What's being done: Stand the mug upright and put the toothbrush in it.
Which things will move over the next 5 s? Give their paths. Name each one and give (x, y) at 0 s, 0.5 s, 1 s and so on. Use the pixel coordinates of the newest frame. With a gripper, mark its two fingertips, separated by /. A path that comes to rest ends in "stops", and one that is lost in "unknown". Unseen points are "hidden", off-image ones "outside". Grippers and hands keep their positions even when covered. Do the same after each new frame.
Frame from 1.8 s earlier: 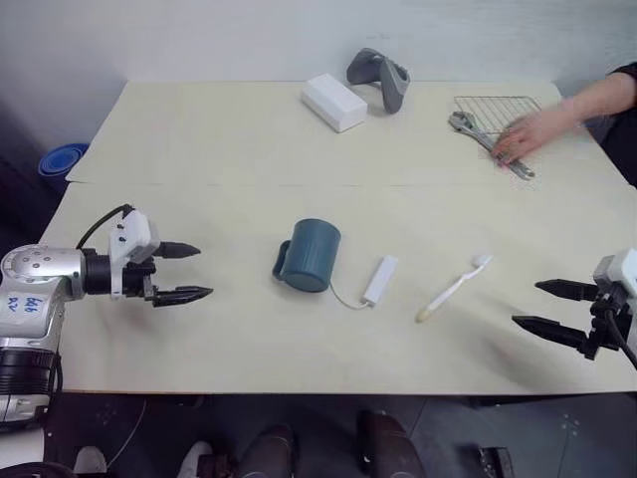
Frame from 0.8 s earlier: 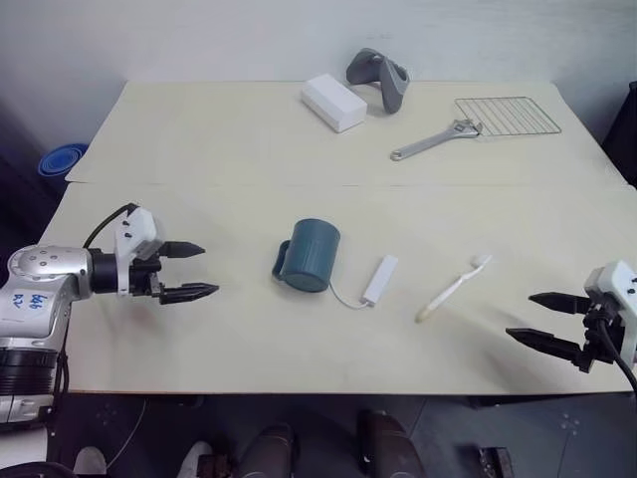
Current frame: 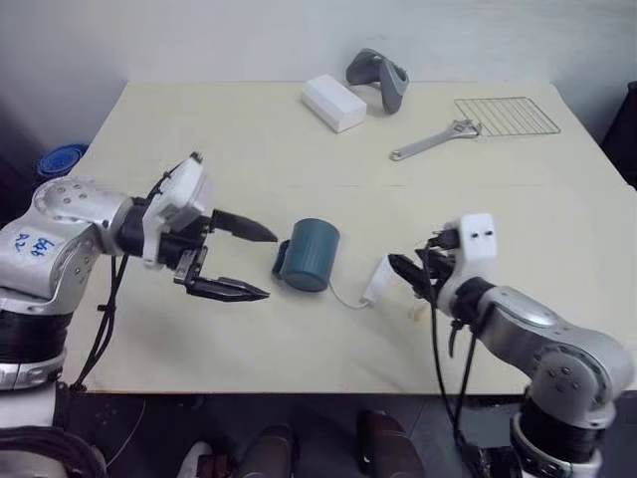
teal mug: (309, 255) (304, 256) (301, 256) (302, 256) (307, 255) (305, 256) (309, 255) (321, 254) (320, 254) (321, 254) (327, 255)
white toothbrush: (455, 287) (450, 284) (447, 283) (448, 284) (453, 286) (451, 284) (455, 286) (467, 292) stops
white USB hub with cable: (376, 283) (364, 279) (356, 276) (354, 273) (434, 231) (565, 248) (619, 288) (623, 307) (617, 308) (618, 309) (622, 313)
silver adjustable wrench: (438, 138) (431, 138) (427, 138) (428, 140) (435, 139) (432, 138) (438, 140) (453, 143) stops
left gripper: (278, 239)/(270, 295) (282, 243)/(273, 299) (282, 244)/(274, 299) (284, 239)/(276, 294) (297, 237)/(288, 292) (317, 232)/(308, 286) (307, 228)/(300, 268) (278, 227)/(274, 243) (283, 239)/(280, 245) (298, 246)/(295, 252) (307, 250)/(304, 256)
right gripper: (414, 251)/(388, 256) (379, 272)/(358, 269) (363, 277)/(342, 278) (361, 274)/(346, 279) (440, 230)/(427, 234) (569, 247)/(554, 250) (566, 268)/(552, 287) (477, 252)/(464, 300) (438, 240)/(426, 300) (432, 242)/(419, 300) (427, 247)/(412, 303)

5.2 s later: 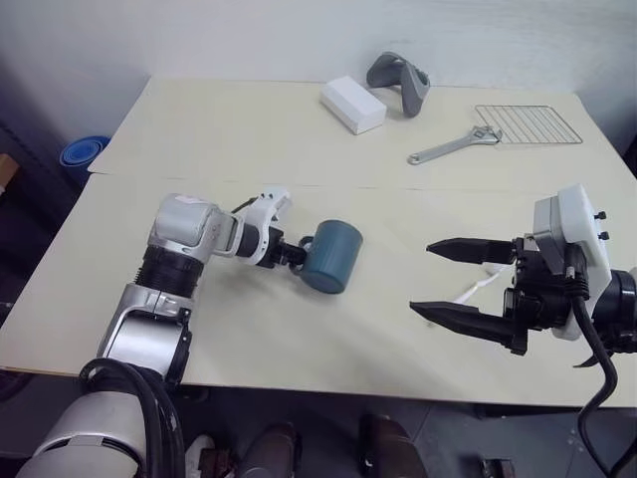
teal mug: (329, 256) (337, 258) (369, 204) (366, 227) (361, 241) (352, 241) (342, 240) (339, 240) (337, 240) (336, 240) (331, 240)
white toothbrush: (469, 293) (470, 293) (468, 291) (467, 291) (463, 290) (456, 287) (447, 285) (444, 267) (436, 217) (347, 137) (337, 154)
white USB hub with cable: (622, 313) (623, 313) (619, 310) (618, 309) (615, 307) (605, 299) (592, 291) (589, 288) (588, 286) (588, 286) (582, 281)
silver adjustable wrench: (457, 144) (458, 143) (454, 142) (453, 142) (450, 142) (438, 139) (425, 137) (422, 136) (420, 134) (420, 133) (413, 133)
left gripper: (311, 255)/(308, 261) (317, 257)/(315, 264) (340, 189)/(344, 211) (316, 199)/(333, 223) (285, 215)/(304, 246) (284, 223)/(278, 272) (304, 223)/(289, 277) (297, 210)/(289, 260) (277, 186)/(281, 231) (250, 174)/(265, 214) (253, 155)/(271, 197)
right gripper: (426, 248)/(409, 304) (432, 254)/(415, 308) (446, 232)/(414, 272) (447, 231)/(415, 269) (460, 238)/(425, 263) (482, 263)/(447, 257) (464, 274)/(441, 269) (451, 254)/(439, 253) (440, 203)/(429, 202) (350, 121)/(337, 121) (342, 130)/(324, 132)

